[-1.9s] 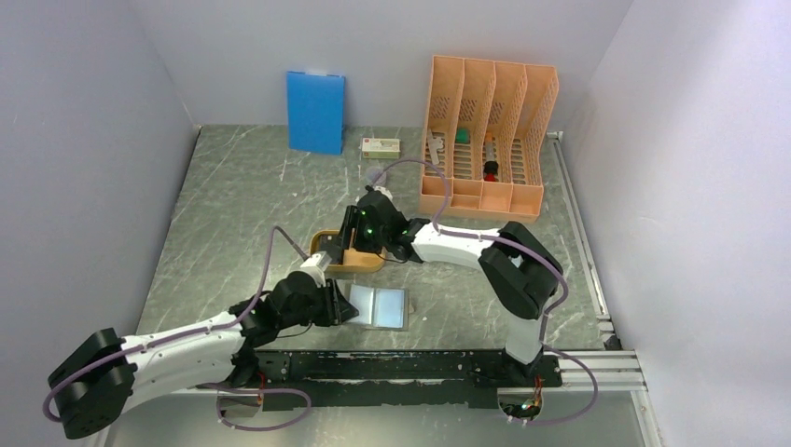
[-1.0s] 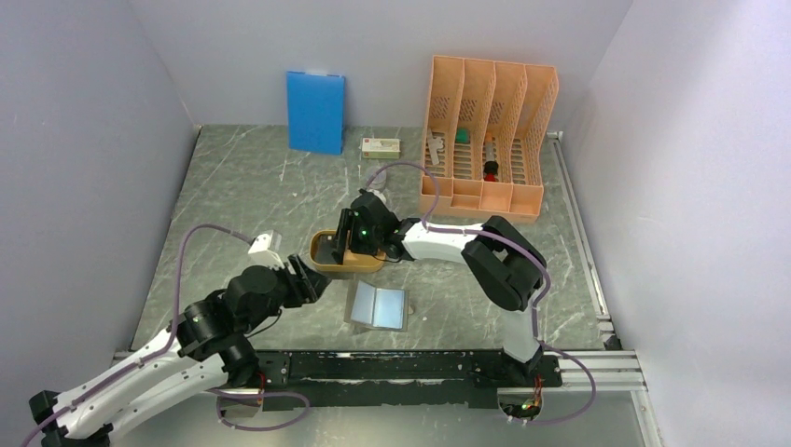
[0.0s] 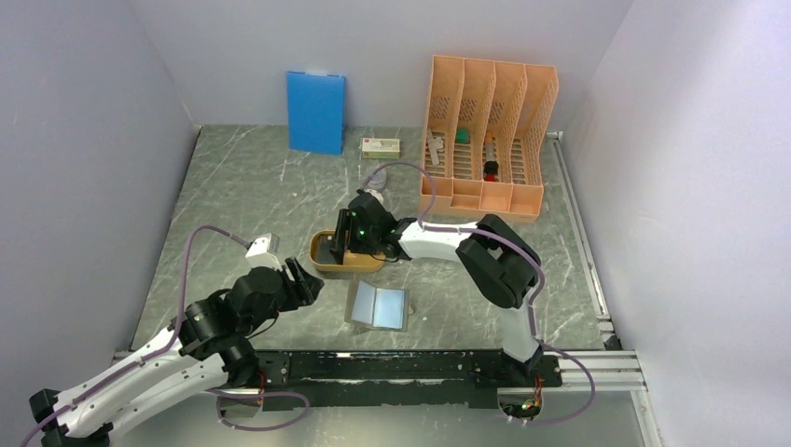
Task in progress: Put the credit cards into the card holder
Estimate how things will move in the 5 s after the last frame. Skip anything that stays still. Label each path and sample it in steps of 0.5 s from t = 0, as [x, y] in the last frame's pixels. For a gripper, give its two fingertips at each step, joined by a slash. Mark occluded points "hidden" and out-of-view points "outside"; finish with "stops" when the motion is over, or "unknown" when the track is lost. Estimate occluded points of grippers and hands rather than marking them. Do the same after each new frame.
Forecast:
robot's left gripper: [304, 285]/[322, 281] [304, 286]/[322, 282] [303, 286]/[322, 282] [304, 286]/[323, 283] [304, 287]/[323, 283] [304, 288]/[323, 284] [311, 272]/[327, 268] [323, 242]/[323, 242] [317, 243]/[317, 243] stops
robot's right gripper: [331, 246]/[350, 248] [333, 248]/[344, 249] [339, 249]/[343, 249] [330, 250]/[353, 252] [332, 251]/[345, 251] [342, 250]/[343, 250] [345, 255]/[353, 256] stops

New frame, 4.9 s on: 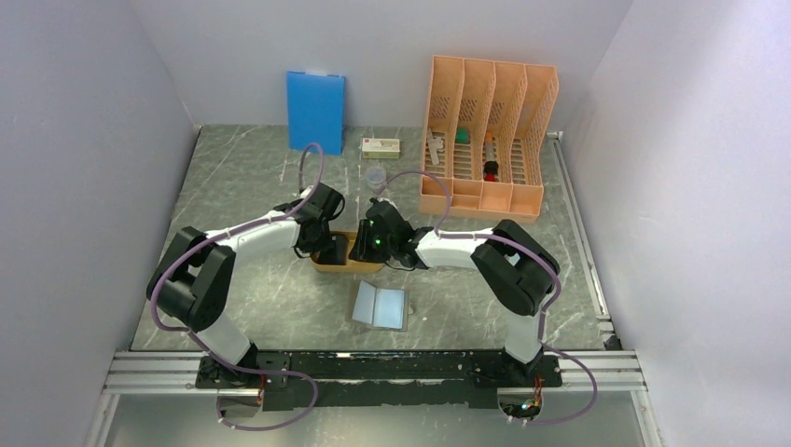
black credit card: [334, 249] [337, 249] [337, 249] [339, 249] [343, 249] [345, 249] [347, 252] [352, 253] stops

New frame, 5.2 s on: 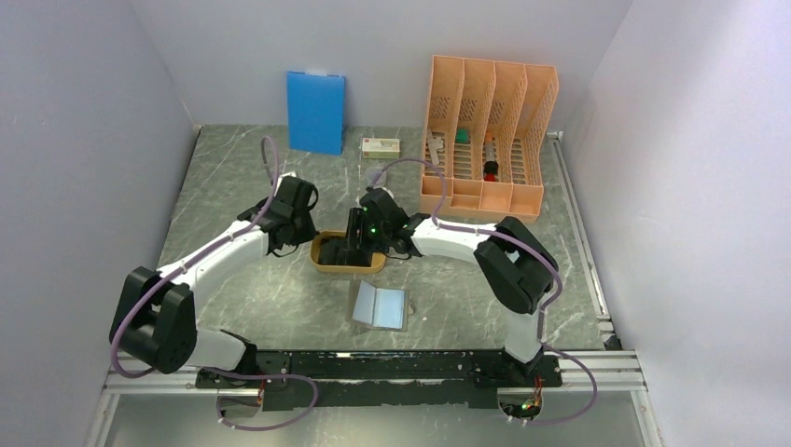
black credit card: [355, 253] [358, 253] [350, 252] [341, 252] [335, 252] [334, 252] [343, 254] [353, 255] stops
robot's right gripper: [343, 246]/[363, 248] [353, 245]/[375, 246] [340, 244]/[361, 246] [327, 245]/[346, 247] [322, 251]/[343, 251] [317, 254]/[338, 254] [317, 256]/[338, 256] [343, 238]/[359, 239] [356, 249]/[376, 250] [357, 249]/[376, 251] [348, 249]/[364, 251]

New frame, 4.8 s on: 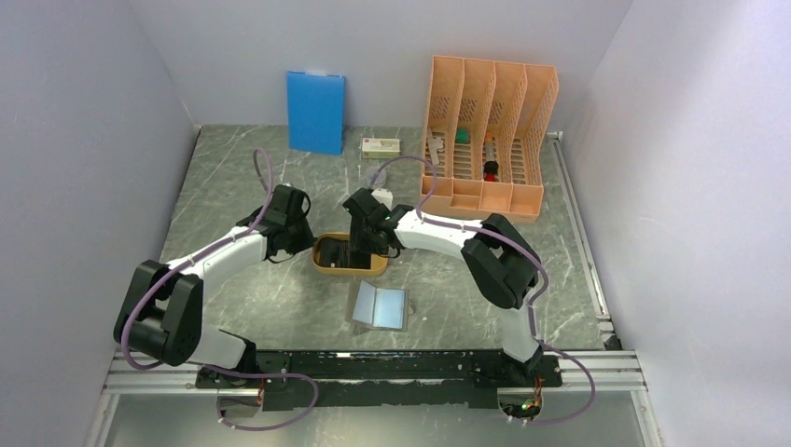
black credit card: [356, 256] [350, 255] [344, 254] [344, 254] [338, 255] [339, 256] [343, 257] [344, 257] [339, 257] [332, 257] [329, 257]
robot's right gripper: [352, 249]/[369, 251] [340, 248]/[354, 250] [331, 248]/[342, 249] [330, 248]/[340, 249] [328, 251]/[337, 252] [326, 256]/[338, 257] [335, 252]/[358, 255] [336, 250]/[365, 256] [326, 253]/[351, 259] [323, 257]/[341, 261] [316, 257]/[335, 259]

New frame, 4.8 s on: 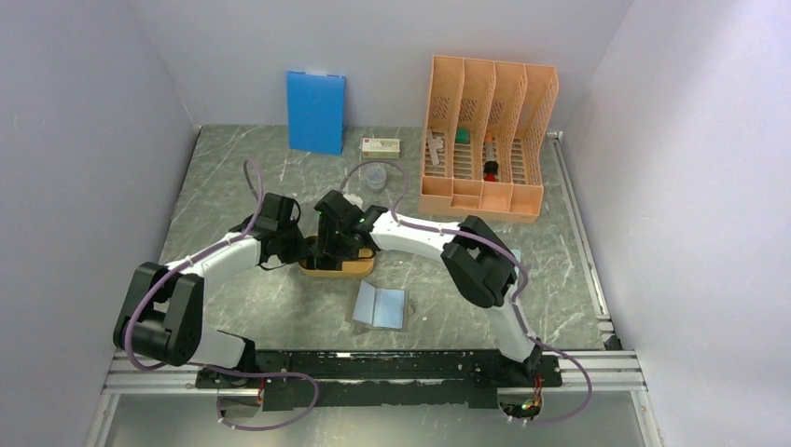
robot's left gripper: [310, 256]/[312, 255] [308, 243]/[311, 242] [289, 244]/[291, 243] [293, 263]/[293, 262] [296, 262]/[297, 262] [297, 263]/[298, 262] [297, 263]/[298, 262] [297, 263]/[298, 262] [297, 263]/[298, 262] [297, 263]/[297, 263] [294, 253]/[294, 252]
robot's right gripper: [317, 256]/[336, 259] [318, 257]/[337, 258] [317, 257]/[336, 257] [312, 257]/[331, 256] [302, 257]/[321, 256] [303, 258]/[330, 256] [328, 242]/[349, 242] [349, 251]/[356, 251] [338, 255]/[341, 255] [332, 258]/[336, 258] [345, 256]/[350, 257]

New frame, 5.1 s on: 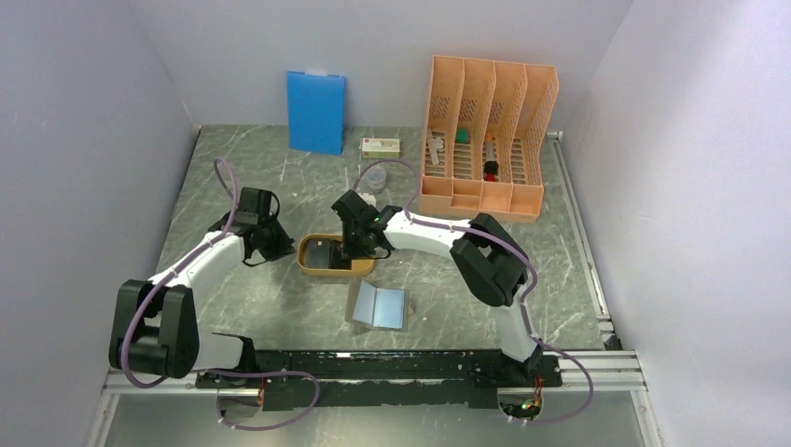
robot's right gripper: [344, 256]/[349, 257] [336, 255]/[342, 256] [335, 257]/[351, 258] [317, 251]/[335, 253] [323, 253]/[329, 254] [331, 254]/[331, 254] [342, 256]/[342, 256] [334, 251]/[347, 253] [329, 249]/[348, 249] [348, 252]/[352, 252] [344, 250]/[351, 250]

